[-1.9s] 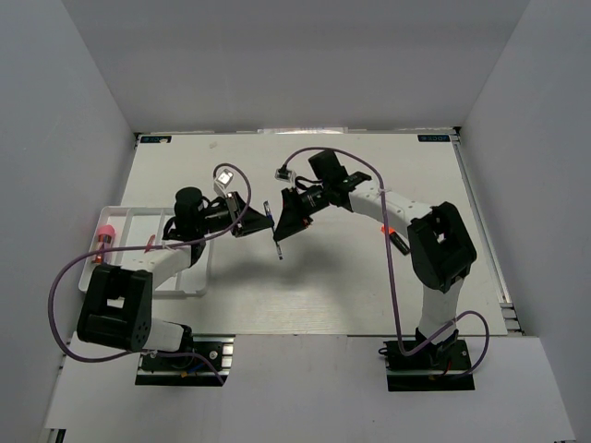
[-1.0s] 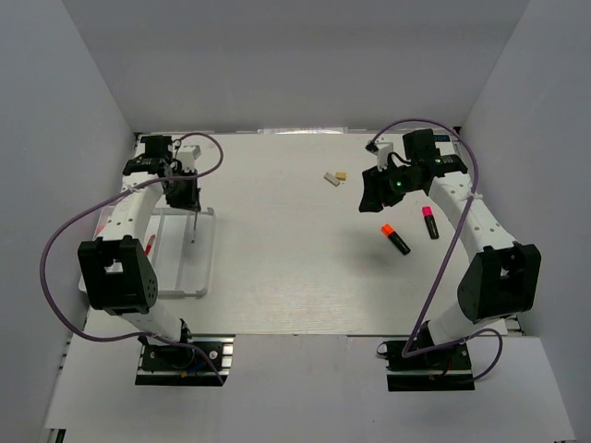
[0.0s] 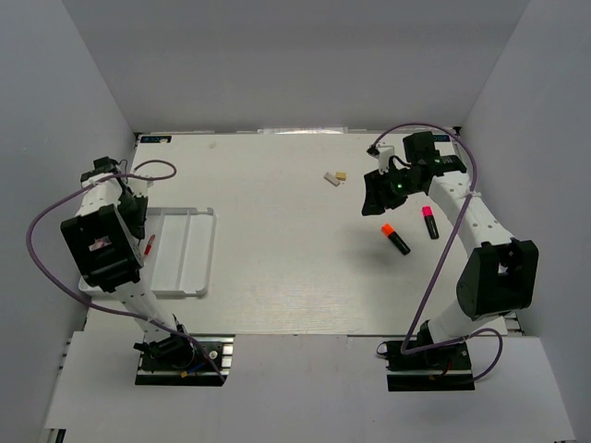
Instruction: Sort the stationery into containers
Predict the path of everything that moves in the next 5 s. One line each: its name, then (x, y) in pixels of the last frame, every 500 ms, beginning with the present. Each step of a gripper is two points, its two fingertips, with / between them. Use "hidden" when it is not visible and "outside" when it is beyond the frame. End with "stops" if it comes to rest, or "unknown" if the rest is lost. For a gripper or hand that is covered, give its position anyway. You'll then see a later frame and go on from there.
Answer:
orange-capped highlighter: (395, 239) (395, 239) (395, 239) (393, 237) (370, 224) (347, 212) (327, 213) (316, 216) (310, 214) (256, 193) (174, 209)
robot's left gripper: (139, 237)/(143, 237) (145, 229)/(158, 229) (170, 200)/(185, 205) (193, 198)/(207, 203) (231, 202)/(241, 206) (281, 209)/(288, 209) (302, 210)/(309, 208) (305, 206)/(313, 204) (309, 205)/(311, 204) (254, 188)/(258, 187) (167, 199)/(172, 199)
robot's right gripper: (363, 213)/(374, 207) (379, 209)/(391, 204) (394, 232)/(406, 225) (397, 244)/(409, 237) (387, 242)/(393, 239) (344, 218)/(349, 216) (324, 218)/(329, 218) (313, 222)/(319, 221) (307, 218)/(313, 217) (319, 218)/(338, 210) (356, 220)/(376, 210)

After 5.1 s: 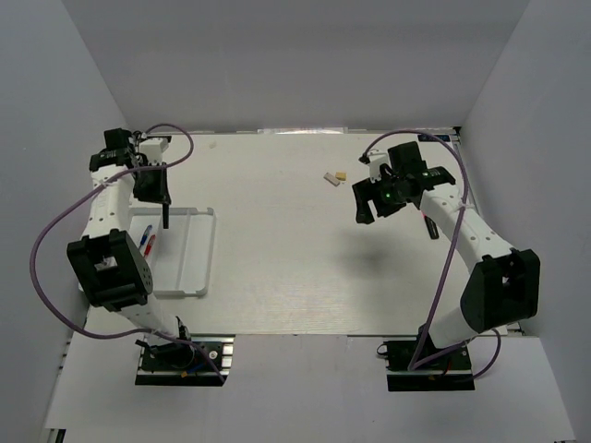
orange-capped highlighter: (165, 210) (165, 237) (175, 243) stops
pink-capped highlighter: (430, 222) (430, 222) (430, 222) (430, 222) (430, 222) (430, 222) (429, 222) (359, 205) (319, 199) (307, 200) (294, 202)
robot's left gripper: (165, 201)/(170, 201) (165, 227)/(169, 227) (167, 231)/(176, 232) (173, 209)/(184, 210) (196, 197)/(206, 200) (208, 193)/(219, 195) (224, 196)/(234, 197) (259, 188)/(266, 188) (285, 189)/(293, 188) (299, 191)/(307, 190) (299, 191)/(303, 190)
robot's right gripper: (358, 220)/(378, 210) (375, 221)/(396, 213) (390, 219)/(412, 213) (412, 214)/(433, 210) (429, 223)/(447, 221) (429, 224)/(442, 222) (427, 225)/(434, 224) (357, 208)/(362, 207) (316, 200)/(322, 199) (302, 204)/(308, 203) (296, 203)/(308, 199)

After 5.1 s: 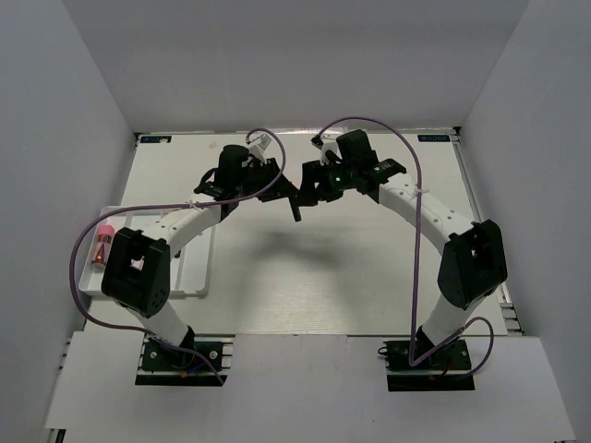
pink-capped highlighter: (293, 202) (214, 189) (162, 224) (168, 252) (174, 257) (166, 263) stops
grey-white eraser: hidden (331, 179) (331, 179) (331, 179) (331, 179) (331, 179) (331, 179) (331, 179) hidden hidden (289, 186)
robot's left gripper: (293, 191)/(297, 190) (209, 180)/(215, 180) (161, 215)/(167, 215) (169, 241)/(174, 241) (166, 242)/(179, 241) (180, 196)/(194, 197) (206, 189)/(222, 193) (210, 191)/(227, 194) (209, 190)/(228, 193) (206, 190)/(226, 193) (190, 191)/(213, 184)
robot's right gripper: (296, 202)/(311, 198) (326, 201)/(343, 194) (334, 212)/(349, 204) (335, 215)/(350, 208) (337, 218)/(352, 212) (339, 178)/(345, 176) (327, 170)/(336, 164) (327, 175)/(335, 169) (327, 180)/(333, 174) (331, 181)/(331, 181) (302, 185)/(305, 184)

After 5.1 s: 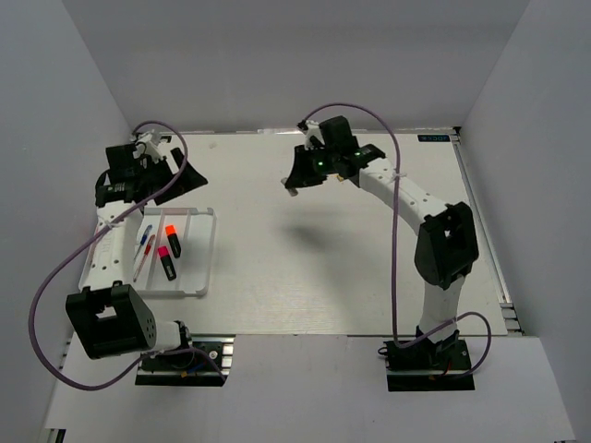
grey-white eraser: (289, 186) (224, 228) (201, 249) (195, 263) (191, 269) stops
robot's left gripper: (182, 191)/(204, 180) (160, 181)/(178, 164) (154, 183)/(172, 166) (158, 187)/(176, 172) (166, 179)/(181, 170) (273, 148)/(288, 153) (307, 176)/(322, 186) (337, 179)/(350, 193) (335, 171)/(350, 185) (341, 174)/(345, 178) (333, 188)/(336, 191)
robot's right gripper: (286, 186)/(289, 186) (209, 227)/(213, 226) (203, 250)/(206, 248) (186, 253)/(207, 243) (211, 239)/(230, 229) (352, 179)/(372, 172) (378, 190)/(398, 187) (387, 189)/(406, 189) (395, 187)/(414, 188) stops

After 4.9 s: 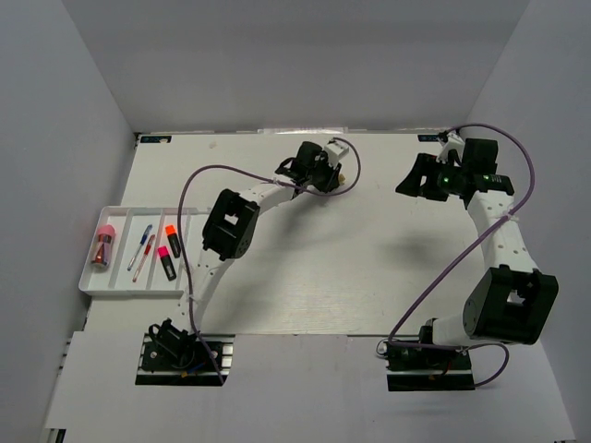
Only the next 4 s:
small yellow eraser: (340, 179) (338, 193) hidden hidden hidden hidden hidden hidden (196, 247)
robot's left gripper: (335, 184)/(338, 187) (321, 210)/(321, 210) (325, 187)/(338, 194) (329, 190)/(341, 197) (336, 193)/(339, 194) (314, 190)/(316, 191) (214, 215)/(218, 216) (192, 243)/(196, 243) (193, 247)/(202, 248)

